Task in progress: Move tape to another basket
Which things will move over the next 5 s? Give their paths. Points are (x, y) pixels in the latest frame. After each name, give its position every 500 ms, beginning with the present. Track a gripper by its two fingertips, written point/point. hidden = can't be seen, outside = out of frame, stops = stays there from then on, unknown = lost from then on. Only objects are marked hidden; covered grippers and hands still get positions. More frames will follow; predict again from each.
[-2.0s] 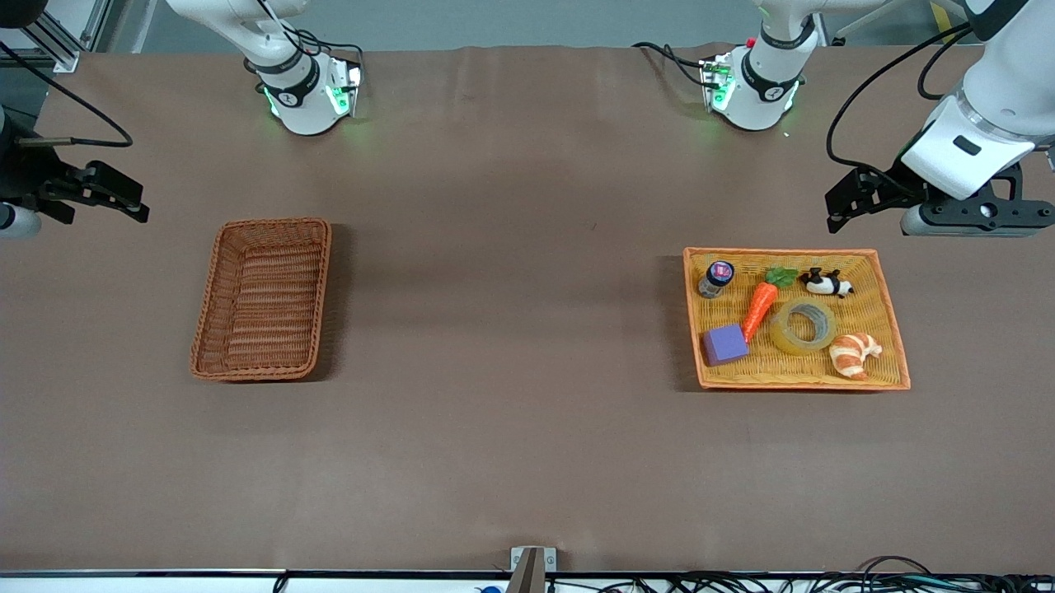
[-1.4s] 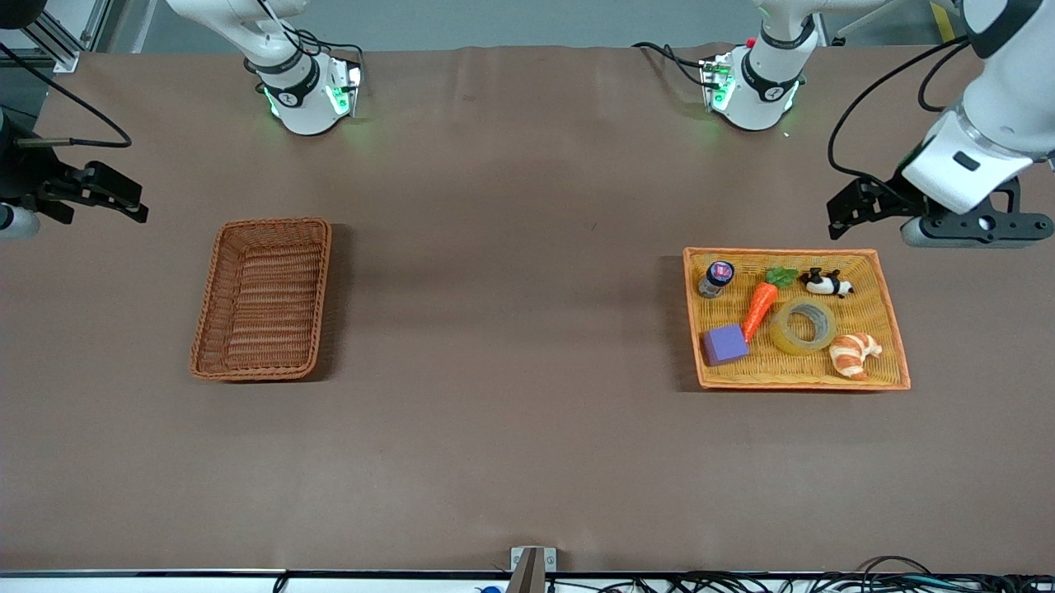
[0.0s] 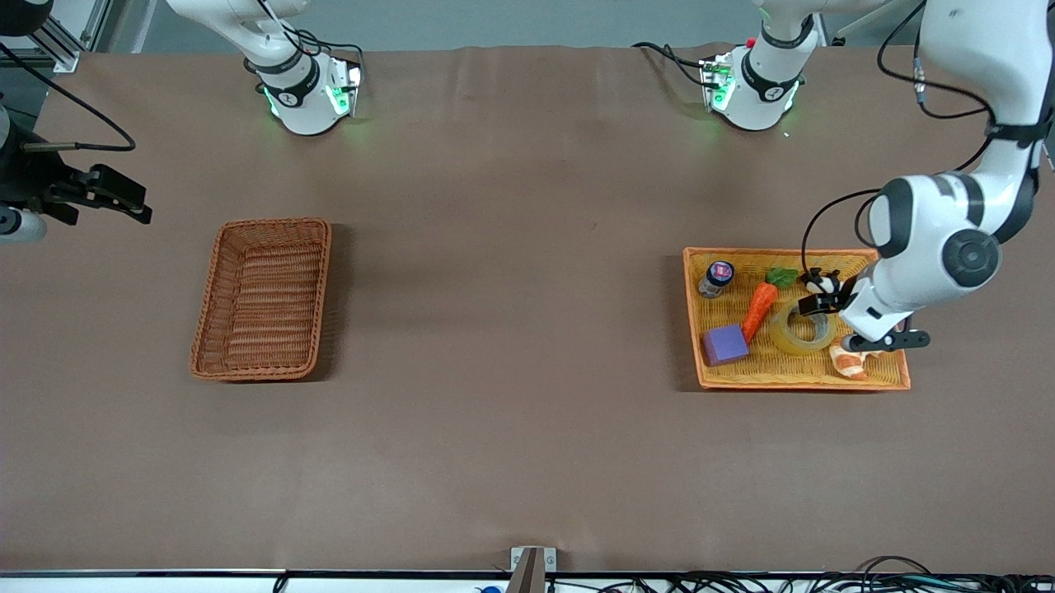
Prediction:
yellow tape roll: (803, 326) (805, 318) (808, 309) (771, 298) (625, 278) (527, 266) (484, 273) (477, 286) stops
robot's left gripper: (810, 310)/(856, 306) (812, 322)/(847, 320) (831, 322)/(842, 321) (805, 303)/(817, 304) (642, 276)/(653, 276) (547, 266)/(558, 266) (490, 267)/(500, 268) (487, 286)/(502, 288) (502, 283)/(545, 285) (581, 284)/(638, 284) (682, 296)/(746, 299)
robot's right gripper: (79, 218)/(147, 217) (79, 218)/(147, 217) (79, 218)/(147, 217) (79, 218)/(146, 217) (78, 218)/(145, 217) (77, 219)/(145, 218) (77, 219)/(144, 218) (77, 219)/(144, 218) (83, 224)/(150, 223) (222, 281)/(282, 269) (376, 308)/(427, 300)

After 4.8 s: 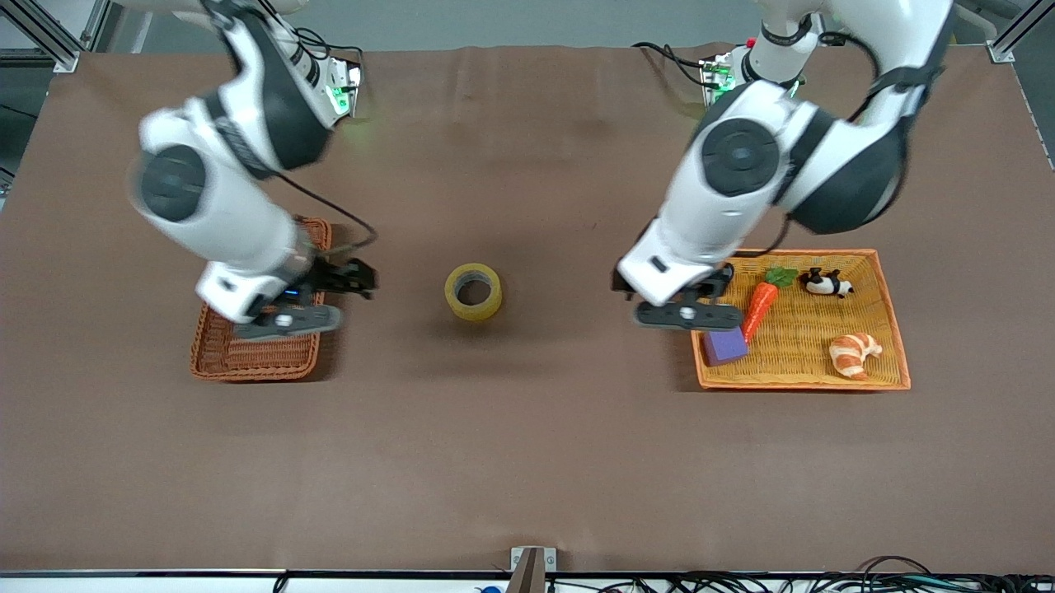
yellow tape roll: (473, 292) (473, 292) (473, 292) (473, 292) (473, 292) (473, 292) (466, 293) (360, 309) (255, 325) (233, 317) (248, 305)
robot's left gripper: (630, 294)/(690, 298) (749, 281)/(818, 287) (828, 232)/(900, 240) (827, 232)/(893, 239) (823, 245)/(888, 251) (827, 248)/(893, 254) (828, 248)/(895, 253) (828, 250)/(894, 256) stops
robot's right gripper: (312, 303)/(366, 294) (412, 314)/(458, 306) (431, 302)/(473, 293) (433, 298)/(474, 287) (434, 299)/(473, 289) (436, 301)/(467, 293) (445, 299)/(455, 297) (389, 316)/(401, 316) (229, 334)/(242, 334) (191, 317)/(202, 318) (222, 303)/(233, 303)

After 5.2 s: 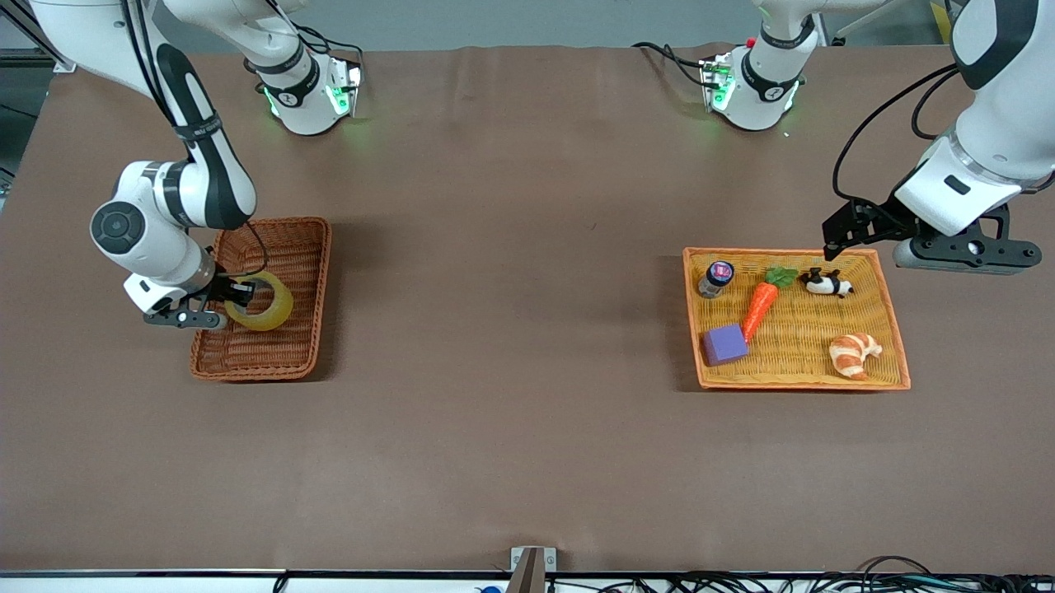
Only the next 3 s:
robot's right gripper: (232, 301)/(242, 302) (233, 299)/(255, 300) (180, 307)/(228, 310) (118, 277)/(180, 279) (82, 222)/(151, 224) (81, 224)/(149, 227) (71, 214)/(140, 216)

